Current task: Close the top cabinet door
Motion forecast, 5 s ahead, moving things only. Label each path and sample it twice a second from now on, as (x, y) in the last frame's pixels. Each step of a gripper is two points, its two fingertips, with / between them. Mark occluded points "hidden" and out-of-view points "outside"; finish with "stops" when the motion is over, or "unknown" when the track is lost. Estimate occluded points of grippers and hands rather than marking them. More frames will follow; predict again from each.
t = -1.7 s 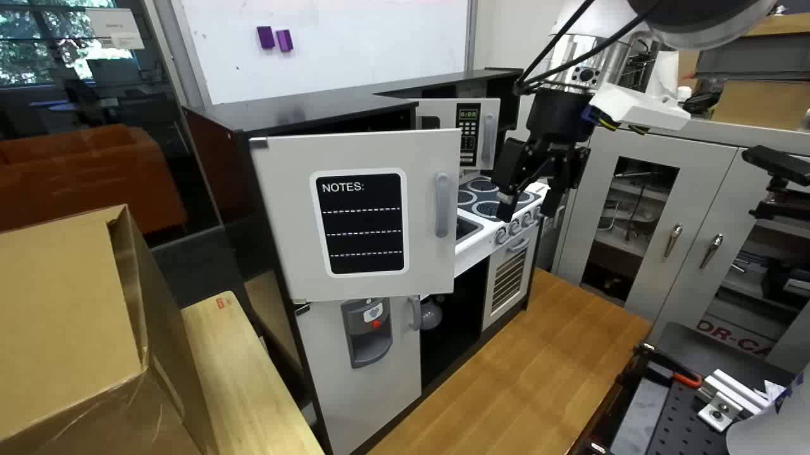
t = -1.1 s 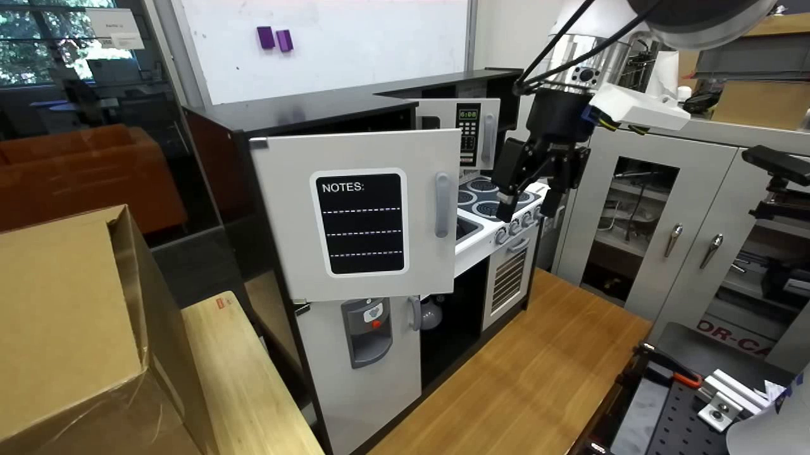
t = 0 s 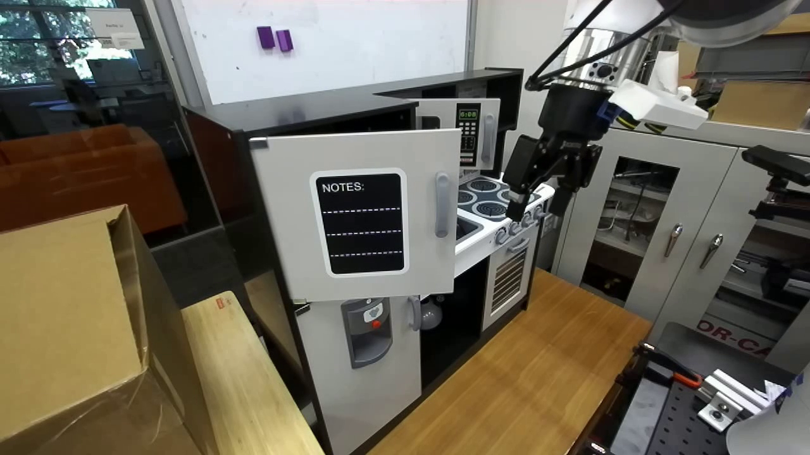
gripper: (553, 212)/(515, 218) (565, 218)/(529, 224) (565, 218)/(529, 224) (551, 208)/(516, 215) (549, 195)/(517, 200) (529, 195)/(497, 200) (529, 195)/(497, 200) (529, 195)/(497, 199) (520, 174)/(491, 178) (503, 162)/(474, 164) (500, 163)/(470, 166)

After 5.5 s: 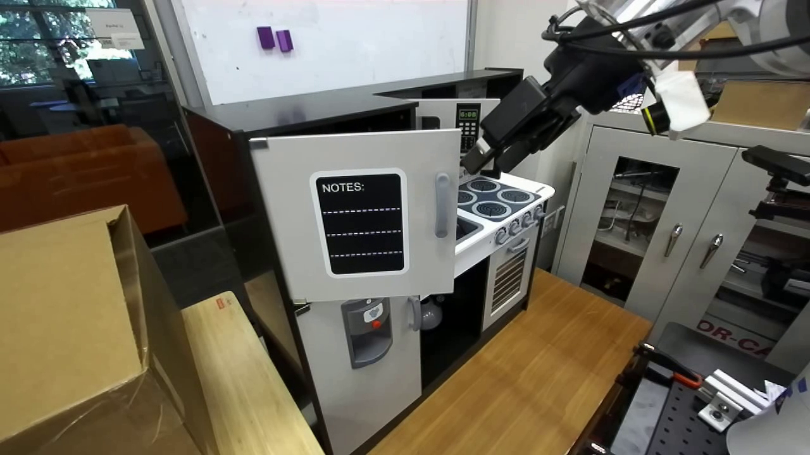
gripper: (500, 164)/(470, 167) (497, 185)/(465, 191) (489, 198)/(456, 207) (467, 192)/(432, 199) (459, 192)/(423, 198) (460, 197)/(424, 204) (456, 201)/(420, 208) (449, 202)/(412, 209) (440, 206)/(414, 210) (439, 205)/(429, 207) (439, 201)/(430, 203)

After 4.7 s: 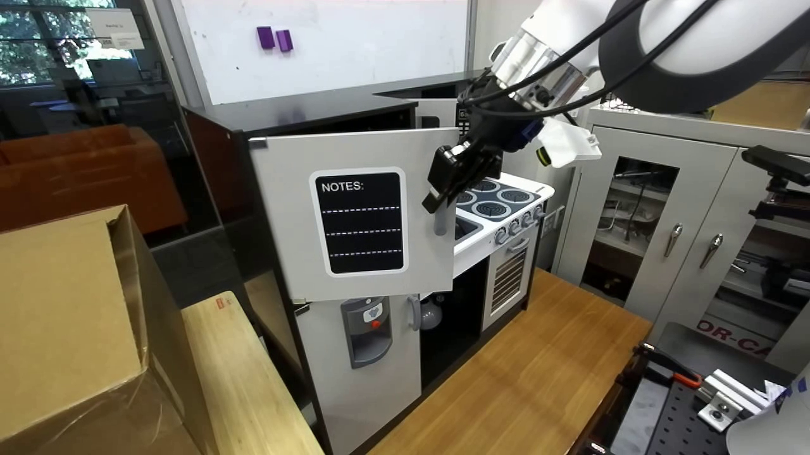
grey cabinet door with notes chalkboard: (361, 211) (359, 206) (356, 202) (350, 199) (344, 196) stops
gripper: (438, 205)/(429, 207) (437, 193)/(429, 196) (434, 185)/(425, 188) (424, 173)/(414, 175) (419, 166)/(409, 167) (415, 161)/(405, 161) (414, 158)/(404, 159) (456, 165)/(425, 171) (553, 186)/(509, 192) stops

